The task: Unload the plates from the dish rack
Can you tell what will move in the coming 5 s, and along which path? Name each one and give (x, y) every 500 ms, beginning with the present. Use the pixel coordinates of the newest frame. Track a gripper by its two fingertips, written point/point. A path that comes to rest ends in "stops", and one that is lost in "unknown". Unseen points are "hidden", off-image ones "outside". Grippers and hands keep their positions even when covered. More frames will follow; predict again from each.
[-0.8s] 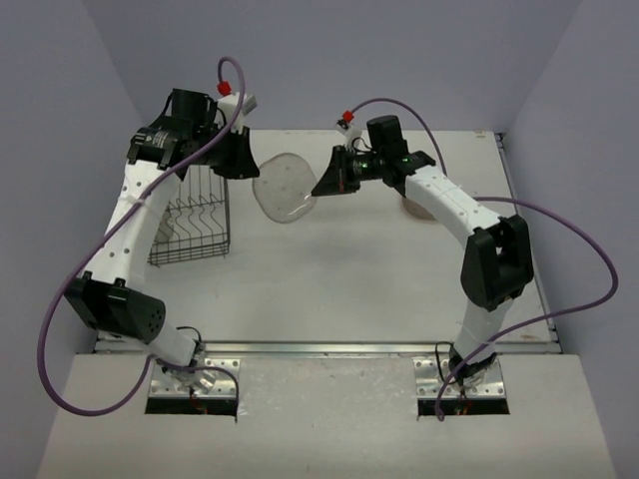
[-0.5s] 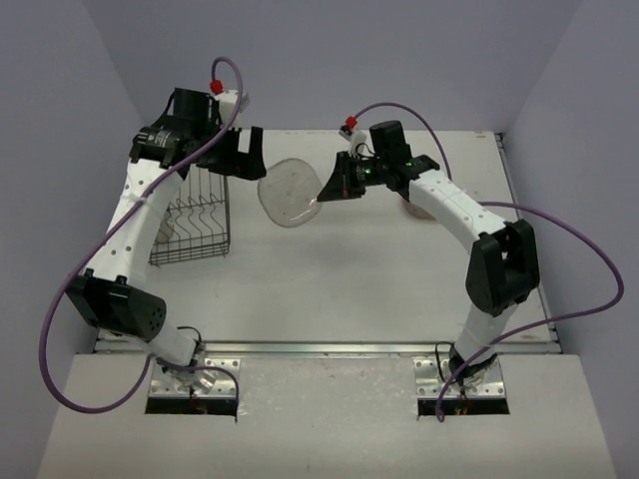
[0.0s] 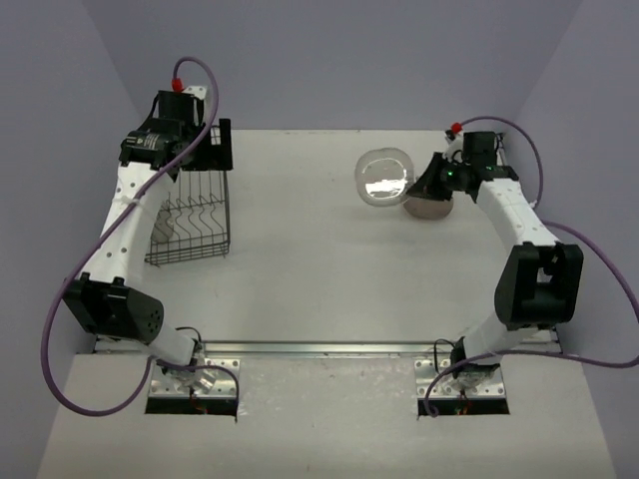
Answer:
clear glass plate: (384, 177) (414, 187) (428, 180) (427, 193) stops
clear glass plate: (157, 217) (157, 217) (157, 217) (157, 217) (157, 217) (157, 217) (157, 217) (157, 217) (162, 204) (178, 166) (217, 161)
robot's left gripper: (190, 160)/(229, 163) (187, 165)/(226, 167) (187, 167)/(226, 169) (186, 167)/(225, 169) (141, 169)/(177, 167) (130, 184)/(147, 186) (131, 195)/(144, 197) (135, 202)/(137, 202) (132, 193)/(132, 193) (142, 149)/(142, 149) (188, 148)/(188, 148)
robot's right gripper: (407, 192)/(407, 192) (436, 204)/(436, 204) (446, 197)/(446, 197) (434, 189)/(452, 209) (421, 165)/(447, 174) (388, 239)/(417, 235) (389, 231)/(418, 226) (389, 231)/(418, 226) (389, 231)/(418, 225) (388, 231)/(418, 226) (368, 212)/(392, 210)

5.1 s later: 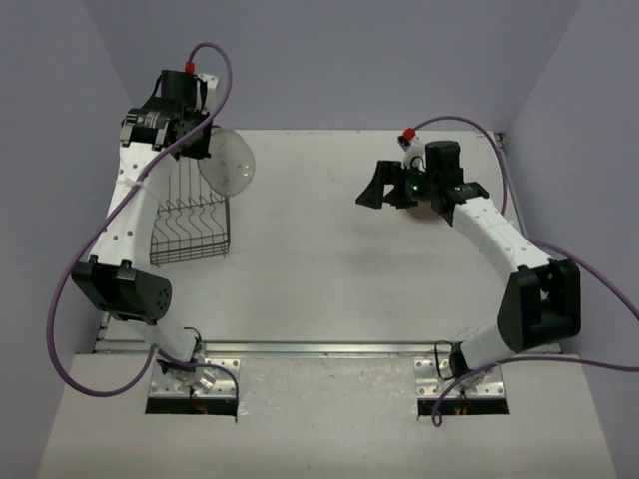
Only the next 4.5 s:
clear glass plate: (226, 162) (246, 171) (250, 173) (320, 162) (399, 157) (427, 187) (431, 192) stops
robot's left gripper: (199, 150)/(199, 150) (220, 158)/(220, 158) (223, 159)/(223, 159) (204, 153)/(240, 163) (182, 144)/(222, 152) (183, 155)/(223, 162) (183, 158)/(223, 165) stops
robot's right gripper: (357, 200)/(381, 199) (289, 180)/(312, 177) (273, 176)/(277, 177) (286, 190)/(286, 190) (412, 171)/(412, 171) (452, 207)/(452, 207) (452, 205)/(452, 205) (453, 205)/(453, 205) (444, 195)/(455, 205) (443, 171)/(465, 188)

